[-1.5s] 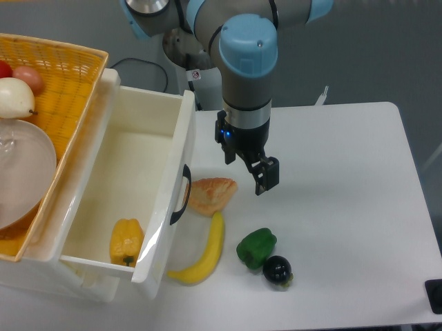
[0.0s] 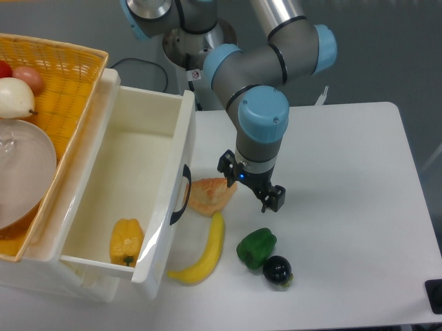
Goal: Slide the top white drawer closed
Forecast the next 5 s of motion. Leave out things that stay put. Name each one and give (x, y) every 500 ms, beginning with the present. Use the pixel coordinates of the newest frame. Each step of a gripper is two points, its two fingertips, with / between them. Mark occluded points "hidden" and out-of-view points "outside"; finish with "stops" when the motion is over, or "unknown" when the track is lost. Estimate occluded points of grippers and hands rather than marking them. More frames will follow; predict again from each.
white drawer with black handle: (126, 189) (126, 189) (126, 189) (126, 189) (126, 189) (126, 189) (126, 189) (126, 189) (117, 188) (103, 185) (91, 182)
yellow bell pepper: (126, 242) (126, 242) (126, 242) (126, 242) (126, 242) (126, 242) (126, 242) (126, 242) (117, 241) (103, 238) (93, 236)
gripper: (263, 209)/(233, 184) (270, 208)/(232, 195) (261, 213)/(222, 206) (250, 215)/(211, 207) (251, 221)/(212, 213) (249, 222)/(210, 214) (244, 223)/(206, 214) (241, 223)/(203, 213) (233, 223)/(195, 212) (217, 221)/(179, 209) (205, 220)/(167, 206)

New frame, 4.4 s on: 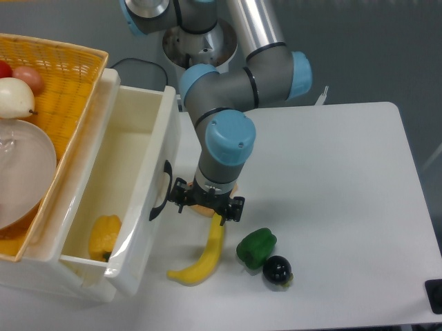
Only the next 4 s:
white drawer with black handle: (106, 185) (93, 183) (83, 181) (73, 179) (66, 178) stops
yellow bell pepper: (106, 239) (93, 236) hidden hidden hidden hidden hidden hidden hidden
gripper: (220, 221)/(182, 209) (209, 219)/(172, 206) (195, 219)/(158, 205) (186, 218)/(148, 202) (178, 218)/(141, 202) (178, 221)/(140, 205) (222, 224)/(186, 204) (268, 190)/(236, 166) (300, 176)/(275, 146)

